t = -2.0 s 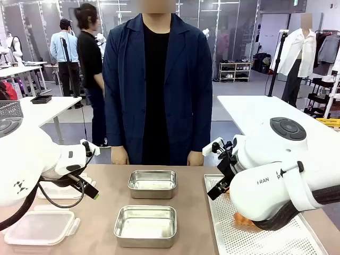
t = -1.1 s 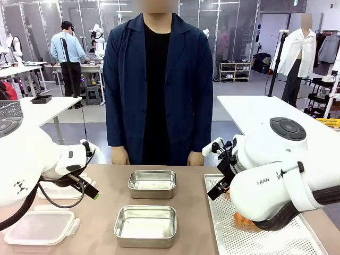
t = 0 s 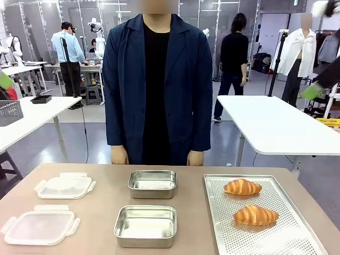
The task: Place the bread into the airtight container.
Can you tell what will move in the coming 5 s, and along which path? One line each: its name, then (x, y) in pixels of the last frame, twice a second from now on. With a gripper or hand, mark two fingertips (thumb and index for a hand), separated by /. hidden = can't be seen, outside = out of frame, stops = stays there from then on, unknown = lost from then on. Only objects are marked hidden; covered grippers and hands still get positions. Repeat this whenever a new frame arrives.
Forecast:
robot's left gripper: (8, 88)/outside outside outside outside stops
robot's right gripper: (329, 86)/(309, 95) outside outside outside outside (296, 152)/(320, 181) (269, 182)/(283, 209) (265, 190)/(275, 215) (264, 188)/(275, 213) (264, 197)/(273, 221) (258, 200)/(267, 222)

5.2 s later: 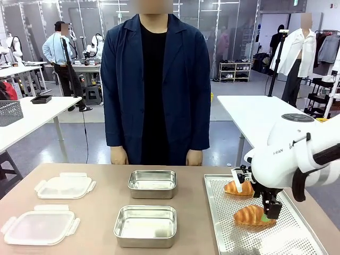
large croissant: (256, 216) (255, 215) (255, 214) (253, 206) (251, 193) (203, 190) (162, 202) (148, 210) (147, 214) (150, 225) (151, 227)
hand on the left: (127, 166)/(123, 171) (127, 166)/(123, 171) (127, 166)/(123, 171) (127, 166)/(123, 171) (127, 166)/(123, 171) (127, 166)/(123, 171) (127, 166)/(122, 171) (125, 166)/(120, 171) (123, 166)/(118, 171) (117, 166)/(113, 171) (114, 166)/(110, 171)
hand on the right: (186, 166)/(191, 171) (186, 166)/(191, 171) (186, 166)/(191, 171) (186, 166)/(191, 171) (186, 166)/(191, 171) outside (185, 166)/(190, 171) (184, 166)/(188, 171) (182, 166)/(186, 171) (177, 166)/(181, 171) (176, 166)/(180, 171)
robot's right gripper: (257, 199)/(265, 220) (252, 202)/(259, 222) (253, 212)/(257, 224) (252, 210)/(255, 217) (247, 194)/(249, 199) (204, 190)/(204, 195) (159, 202)/(157, 208) (150, 212)/(145, 223) (152, 204)/(144, 222) (154, 199)/(146, 219) (154, 199)/(146, 219)

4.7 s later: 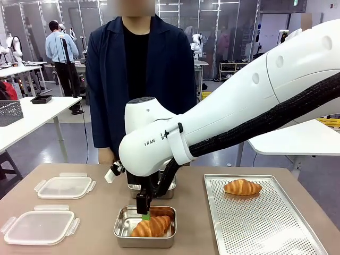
large clear plastic lid: (40, 227) (40, 227) (40, 227) (40, 227) (40, 227) (40, 227) (57, 205) (87, 202) (123, 214) (145, 222) (145, 222)
hand on the left: (115, 166)/(110, 171) (114, 166)/(110, 171) outside outside (131, 157)/(129, 161) (52, 181)/(47, 188) (35, 192)/(29, 199) (59, 201)/(50, 207) (97, 212)/(84, 217) (131, 212)/(119, 228) (148, 201)/(135, 238)
hand on the right: (175, 166)/(180, 171) (176, 166)/(181, 171) (187, 166)/(192, 171) (199, 166)/(203, 171) (169, 152)/(166, 158) (105, 176)/(103, 191) (95, 184)/(89, 197) (117, 194)/(116, 204) (151, 210)/(160, 218) (162, 213)/(169, 229) (147, 200)/(144, 232)
robot's right gripper: (154, 199)/(146, 219) (154, 199)/(146, 219) (154, 199)/(146, 219) (152, 194)/(145, 214) (186, 156)/(186, 179) (254, 151)/(261, 176) (257, 151)/(261, 173) (239, 156)/(242, 174) (274, 161)/(272, 181) (274, 161)/(272, 181) (284, 162)/(279, 182)

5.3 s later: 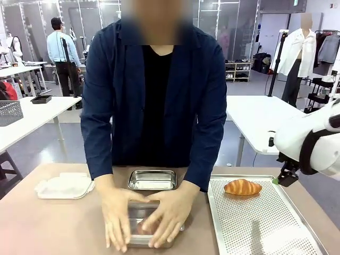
hand on the left: (149, 201)/(127, 242) (120, 216)/(106, 240) (118, 178)/(109, 193) (125, 156)/(124, 161) (127, 163)/(122, 167) (142, 161)/(138, 164) (146, 160)/(143, 164) (147, 160)/(143, 164) (133, 160)/(130, 164) stops
hand on the right: (147, 198)/(143, 229) (182, 201)/(190, 227) (198, 153)/(210, 173) (199, 143)/(205, 149) (192, 154)/(196, 160) (194, 160)/(196, 165) (205, 162)/(207, 166) (203, 163)/(205, 167) (190, 163)/(193, 167) (184, 162)/(187, 166) (186, 161)/(188, 165)
robot's right gripper: (280, 162)/(276, 183) (321, 165)/(317, 184) outside outside outside (323, 161)/(322, 181) (272, 155)/(277, 175) (251, 161)/(256, 179) (239, 171)/(243, 189) (242, 176)/(246, 192) (242, 181)/(245, 193)

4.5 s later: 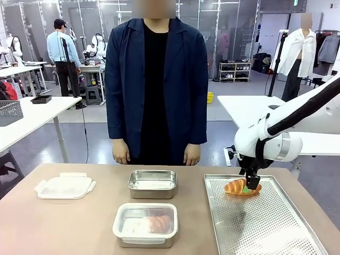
small croissant: (243, 188) (242, 187) (244, 177) (216, 169) (175, 172) (160, 172) (155, 171) (154, 180) (155, 186) stops
hand on the left: (129, 160)/(126, 164) (131, 159)/(128, 164) (132, 159)/(130, 163) (134, 158)/(131, 163) (134, 158)/(132, 163) (134, 158)/(131, 163) (133, 159)/(130, 163) (130, 159)/(128, 164) (128, 160)/(125, 164) (124, 160)/(121, 164) (119, 160)/(116, 165)
hand on the right: (184, 162)/(187, 166) (186, 161)/(188, 165) (187, 160)/(189, 165) (188, 160)/(190, 165) (188, 160)/(191, 165) (188, 161)/(190, 166) (187, 162)/(190, 166) (185, 162)/(188, 167) (182, 163)/(185, 167) (178, 164)/(181, 168) (174, 164)/(177, 169)
robot's right gripper: (242, 176)/(246, 192) (242, 181)/(245, 193) (245, 180)/(246, 185) (217, 167)/(217, 170) (172, 173)/(171, 176) (159, 169)/(158, 172) (158, 164)/(153, 178) stops

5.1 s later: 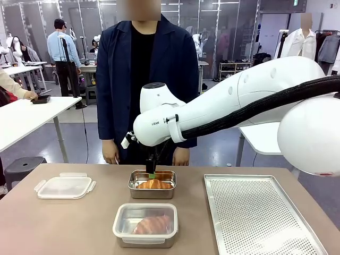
small clear plastic lid: (65, 187) (65, 187) (68, 184) (80, 174) (129, 158) (152, 176) (152, 181) stops
hand on the left: (118, 160)/(115, 165) (113, 161)/(109, 166) (79, 169)/(73, 174) (60, 169)/(54, 174) (104, 158)/(101, 163) (127, 175)/(120, 179) (145, 169)/(148, 185) (150, 168)/(156, 186) (146, 171)/(132, 192) (134, 170)/(117, 191) (120, 158)/(114, 167)
hand on the right: (173, 164)/(176, 169) (169, 164)/(172, 169) (129, 169)/(128, 177) (105, 166)/(101, 176) (151, 151)/(152, 157) (174, 175)/(179, 182) (152, 178)/(162, 191) (146, 180)/(158, 192) (162, 183)/(169, 197) (174, 168)/(189, 188) (191, 140)/(197, 150)
robot's right gripper: (158, 162)/(152, 176) (175, 131)/(166, 143) (249, 108)/(234, 117) (299, 106)/(277, 113) (331, 56)/(306, 63) (339, 51)/(312, 58) stops

